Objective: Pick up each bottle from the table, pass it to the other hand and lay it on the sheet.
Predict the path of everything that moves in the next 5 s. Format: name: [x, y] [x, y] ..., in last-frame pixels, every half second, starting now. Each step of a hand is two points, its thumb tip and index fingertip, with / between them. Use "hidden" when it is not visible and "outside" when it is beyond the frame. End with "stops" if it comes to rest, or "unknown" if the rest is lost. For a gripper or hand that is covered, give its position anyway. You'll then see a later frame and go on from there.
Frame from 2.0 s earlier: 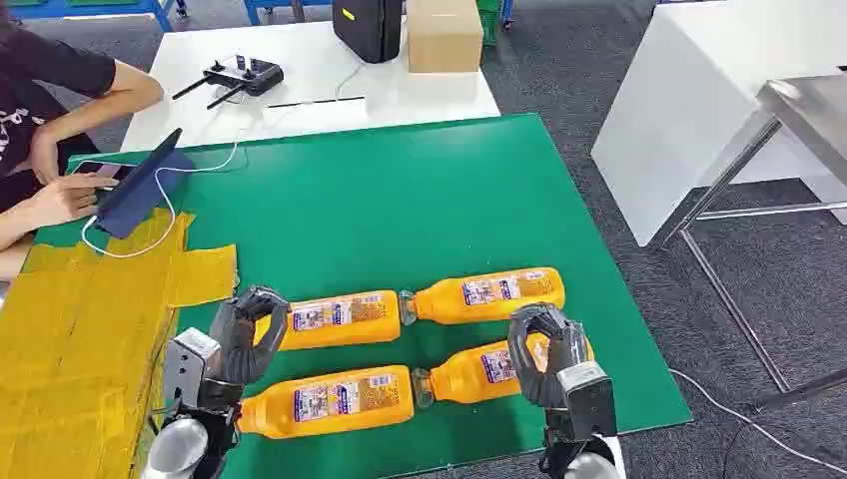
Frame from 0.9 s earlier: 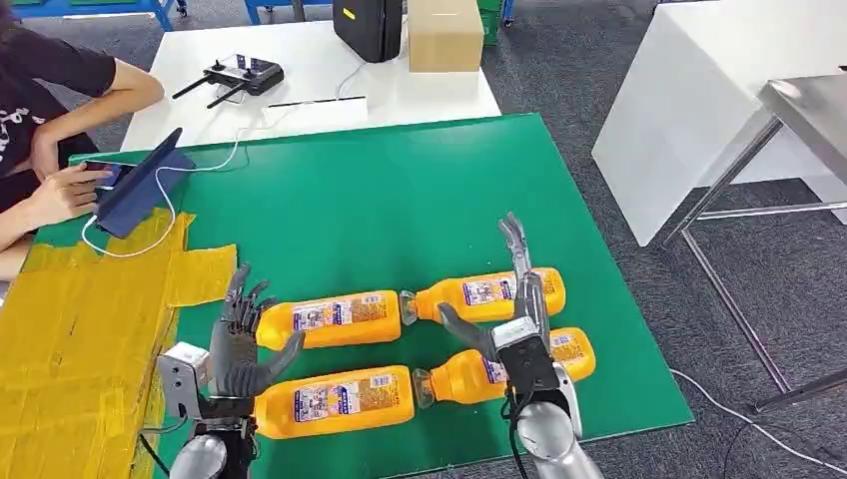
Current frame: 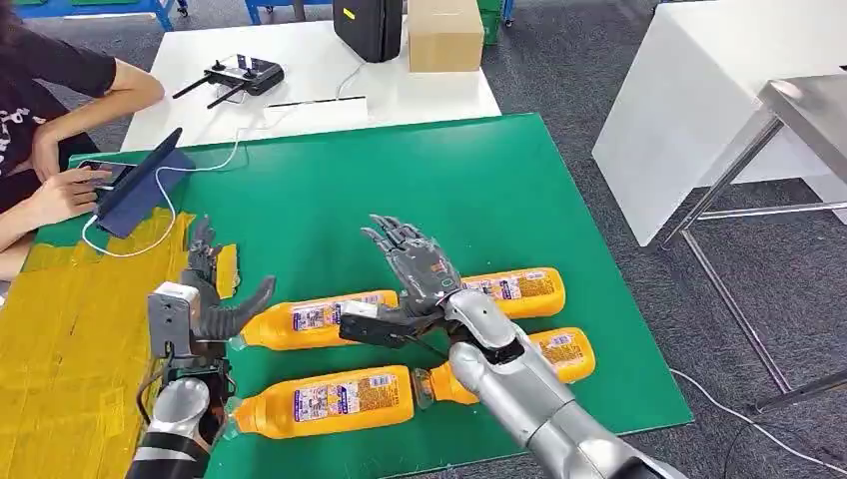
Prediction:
orange detergent bottle: [319, 322] [319, 322] [319, 322] [319, 322] [319, 322] [319, 322] [322, 322] [326, 321] [328, 318] [318, 262] [386, 214]
left robot hand: [271, 279]/[206, 217] [243, 265]/[171, 209] [227, 253]/[152, 202] [224, 243]/[149, 195] [240, 243]/[170, 192] [252, 243]/[186, 189] [256, 245]/[191, 191] [259, 249]/[194, 194] [258, 251]/[193, 197] [251, 265]/[183, 212] [246, 282]/[177, 228]
right robot hand: [360, 312]/[361, 229] [345, 329]/[338, 249] [335, 343]/[320, 272] [334, 351]/[316, 292] [355, 348]/[348, 288] [373, 346]/[368, 284] [377, 343]/[372, 283] [379, 339]/[374, 279] [381, 333]/[372, 271] [392, 286]/[377, 220] [441, 269]/[459, 202]
human hand on the left: [87, 168]/[112, 173] [89, 171]/[114, 178] [89, 173]/[113, 179] [86, 172]/[110, 178] [81, 169]/[101, 180] [80, 171]/[101, 181] [82, 173]/[106, 179] [82, 169]/[104, 176] [82, 168]/[102, 175] [71, 169]/[87, 180] [74, 169]/[90, 181]

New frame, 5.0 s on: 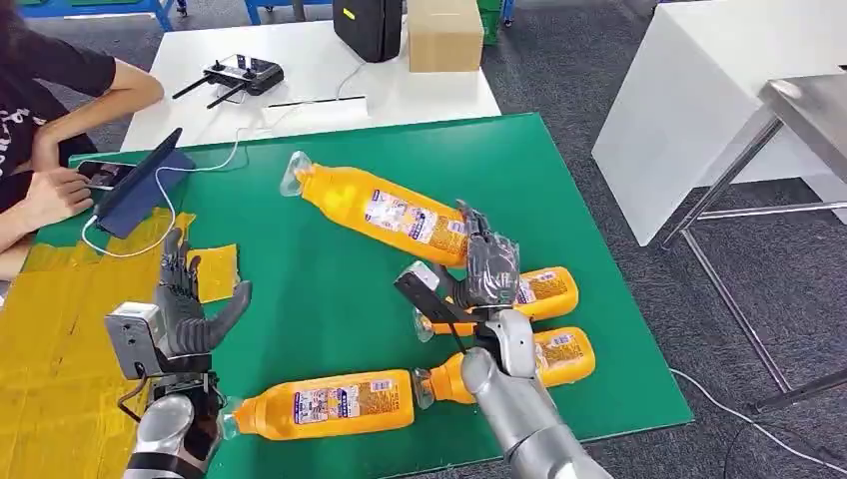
orange detergent bottle: [386, 214] [398, 217] [409, 220] [363, 226] [326, 239] [296, 253] [273, 265] [253, 278] [253, 276] [253, 273] [212, 257]
left robot hand: [246, 282]/[177, 228] [247, 284]/[180, 229] [247, 285]/[183, 231] [272, 307]/[259, 232] [285, 308]/[283, 235] [295, 303]/[289, 240] [291, 293]/[283, 236] [285, 282]/[274, 230] [281, 273]/[270, 237] [282, 267]/[269, 236] [262, 255]/[229, 218]
right robot hand: [441, 269]/[459, 202] [451, 275]/[470, 210] [461, 281]/[481, 217] [415, 283]/[426, 227] [386, 292]/[394, 234] [367, 302]/[372, 241] [350, 315]/[351, 251] [333, 328]/[331, 262] [333, 327]/[331, 260] [333, 324]/[332, 257] [337, 308]/[368, 221]
human hand on the left: [74, 169]/[90, 181] [77, 168]/[94, 176] [79, 167]/[98, 172] [79, 169]/[97, 183] [82, 171]/[103, 183] [84, 173]/[111, 179] stops

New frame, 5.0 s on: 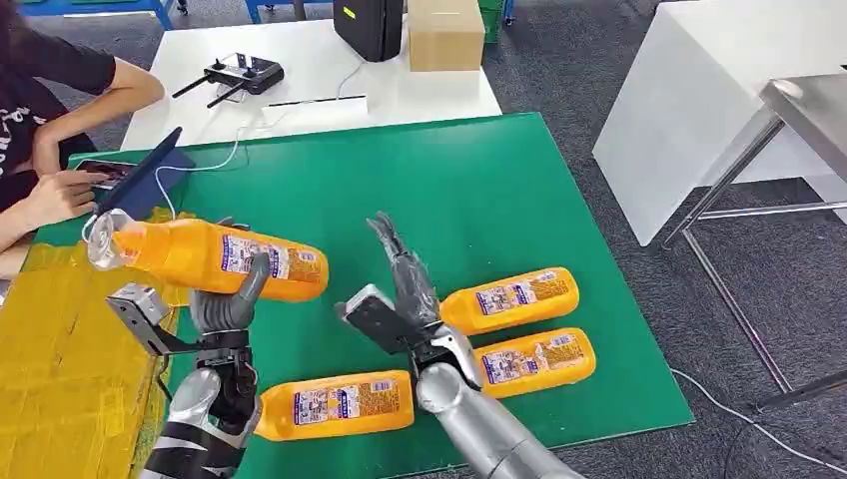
orange detergent bottle: [212, 257] [196, 245] [169, 258] [113, 274] [84, 290] [82, 296] [82, 296] [82, 292] [83, 290] [88, 276] [90, 266]
left robot hand: [262, 255]/[229, 218] [201, 278]/[206, 209] [175, 289]/[178, 226] [125, 296]/[130, 244] [103, 307]/[112, 261] [106, 314]/[117, 264] [113, 315]/[124, 258] [118, 318]/[129, 247] [123, 311]/[127, 240] [148, 283]/[119, 210] [204, 271]/[171, 183]
right robot hand: [337, 308]/[368, 221] [400, 286]/[451, 188] [425, 290]/[481, 189] [440, 293]/[500, 191] [444, 292]/[507, 191] [441, 286]/[505, 187] [439, 285]/[500, 187] [439, 287]/[500, 191] [439, 290]/[498, 195] [442, 297]/[497, 202] [459, 310]/[502, 214]

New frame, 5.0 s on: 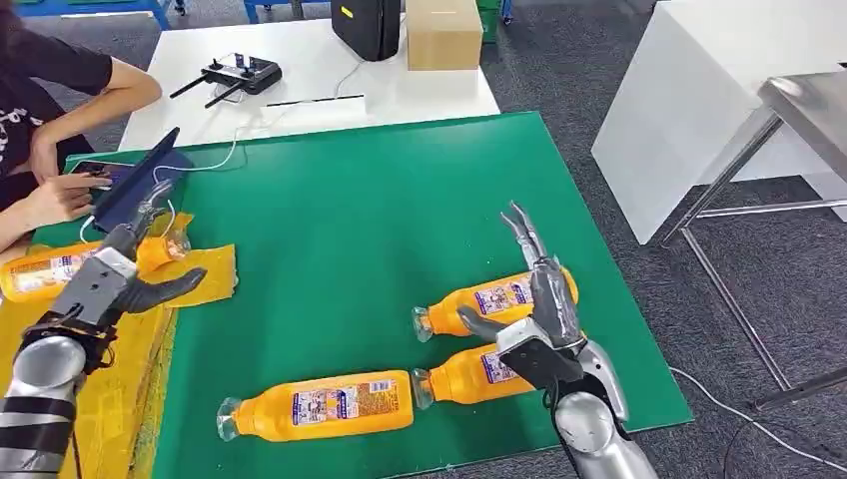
orange detergent bottle: [90, 266] [90, 266] [95, 265] [97, 262] [100, 257] [96, 237] [85, 187] [166, 147] [197, 163] stops
orange detergent bottle: [500, 300] [500, 300] [500, 300] [500, 300] [500, 300] [500, 300] [501, 300] [500, 295] [495, 290] [490, 288] [470, 273]
tablet in blue case: [143, 187] [143, 187] [147, 185] [154, 174] [160, 164] stops
white charging cable: [161, 196] [161, 196] [165, 193] [171, 187] [177, 182] [181, 177] stops
left robot hand: [204, 271]/[171, 183] [192, 288]/[150, 189] [220, 299]/[181, 193] [240, 297]/[208, 190] [257, 294]/[231, 187] [264, 288]/[240, 184] [268, 286]/[245, 184] [272, 284]/[248, 184] [274, 285]/[249, 184] [276, 288]/[253, 187] [290, 301]/[272, 195]
right robot hand: [459, 310]/[502, 214] [478, 298]/[521, 212] [535, 284]/[544, 208] [524, 292]/[526, 224] [515, 301]/[509, 240] [510, 314]/[498, 254] [508, 317]/[499, 260] [501, 318]/[492, 261] [499, 316]/[490, 265] [495, 313]/[488, 263] [481, 303]/[474, 250]
human hand on the left: [85, 175]/[111, 181] [83, 172]/[112, 179] [66, 169]/[79, 191] [99, 152]/[121, 184] [124, 154]/[150, 193] [104, 212]/[119, 244] [52, 169]/[80, 198] [142, 143]/[173, 168] [158, 169]/[177, 192] [112, 179]/[137, 193] [111, 168]/[134, 183]
human hand on the right: [34, 172]/[50, 185] [34, 172]/[50, 185] [40, 169]/[56, 183] [40, 169]/[56, 183] [38, 172]/[55, 184] [32, 182]/[53, 190] [36, 178]/[53, 188] [43, 172]/[56, 185] [45, 176]/[58, 186] [44, 193]/[58, 190] [46, 193]/[58, 188]

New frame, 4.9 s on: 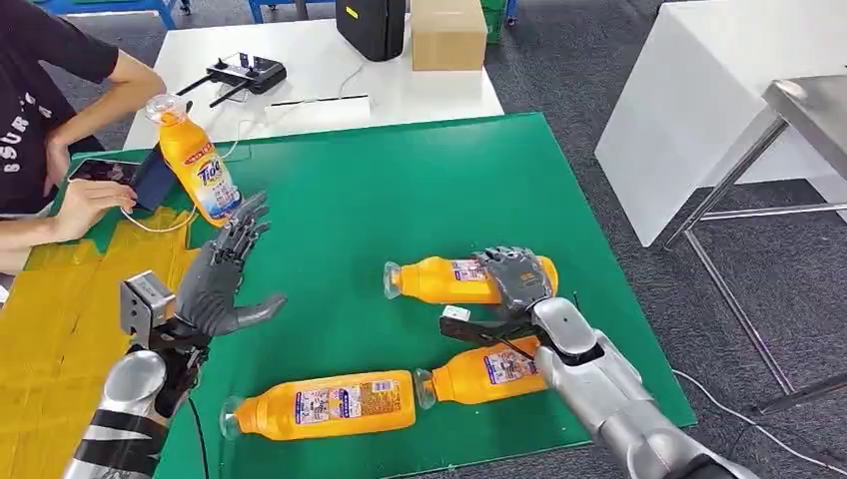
orange detergent bottle: [474, 279] [456, 250] [438, 221] [364, 248] [332, 267] [321, 274] [306, 268] [272, 254] [143, 234] [77, 254] [70, 278]
white charging cable: [181, 177] [186, 150] [191, 122] [237, 89] [254, 81] stops
left robot hand: [285, 299]/[263, 193] [314, 309]/[305, 202] [343, 320]/[346, 211] [351, 307]/[355, 198] [346, 302]/[349, 193] [341, 302]/[342, 214] [328, 295]/[323, 239] [296, 273]/[282, 222] [169, 262]/[153, 196] [99, 278]/[93, 214] [100, 296]/[108, 239]
right robot hand: [487, 307]/[475, 254] [459, 285]/[470, 235] [431, 264]/[464, 217] [379, 291]/[390, 235] [353, 308]/[359, 250] [341, 316]/[349, 258] [352, 314]/[368, 249] [379, 304]/[413, 223] [430, 304]/[475, 217] [461, 311]/[510, 225] [463, 315]/[510, 230]
human hand on the left: [112, 183]/[136, 196] [106, 110]/[124, 130] [99, 38]/[111, 64] [58, 7]/[70, 16] [68, 94]/[85, 102] [89, 163]/[112, 174] [96, 164]/[124, 177] stops
human hand on the right: [46, 193]/[58, 188] [44, 194]/[58, 188] [41, 194]/[57, 188] [43, 197]/[58, 187] [46, 184]/[60, 184] [48, 175]/[61, 183] stops

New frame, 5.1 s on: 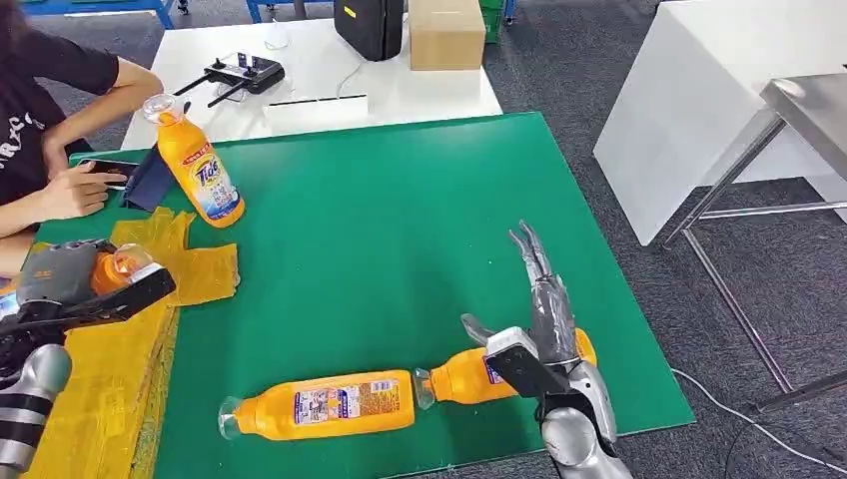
orange detergent bottle: [69, 283] [122, 299] [147, 286] [146, 289] [146, 290] [146, 290] [124, 291] [61, 261] [73, 206] [101, 180] [102, 180]
orange detergent bottle: [322, 406] [322, 406] [322, 406] [322, 406] [322, 406] [322, 406] [322, 406] [322, 406] [345, 386] [362, 364] [364, 358]
orange detergent bottle: [510, 367] [510, 367] [510, 367] [510, 367] [510, 367] [510, 367] [510, 367] [510, 367] [529, 364] [542, 363] [543, 363]
left robot hand: [101, 299]/[111, 243] [165, 318]/[175, 265] [216, 315]/[210, 249] [230, 298]/[208, 232] [249, 283]/[203, 216] [265, 270]/[213, 197] [266, 263]/[218, 190] [263, 257]/[217, 187] [253, 260]/[206, 197] [230, 280]/[184, 220] [220, 292]/[172, 233]
right robot hand: [463, 316]/[510, 232] [453, 319]/[494, 234] [435, 333]/[464, 249] [429, 344]/[455, 259] [407, 368]/[424, 280] [341, 399]/[328, 313] [309, 418]/[281, 338] [316, 433]/[285, 361] [351, 420]/[317, 353] [390, 398]/[355, 329] [407, 388]/[378, 323]
human hand on the left: [94, 163]/[127, 177] [93, 163]/[126, 176] [93, 163]/[127, 177] [91, 162]/[123, 174] [64, 189]/[92, 205] [86, 259]/[87, 282] [74, 275]/[73, 320] [45, 268]/[67, 307] [75, 233]/[114, 262] [83, 182]/[114, 208] [69, 161]/[93, 188]
human hand on the right: [48, 175]/[61, 183] [48, 175]/[61, 183] [48, 175]/[61, 183] [48, 175]/[61, 183] [49, 186]/[59, 185] [48, 193]/[58, 185] [48, 195]/[58, 185] [49, 195]/[58, 185] [50, 189]/[60, 184] [50, 180]/[61, 183] [50, 177]/[61, 183]

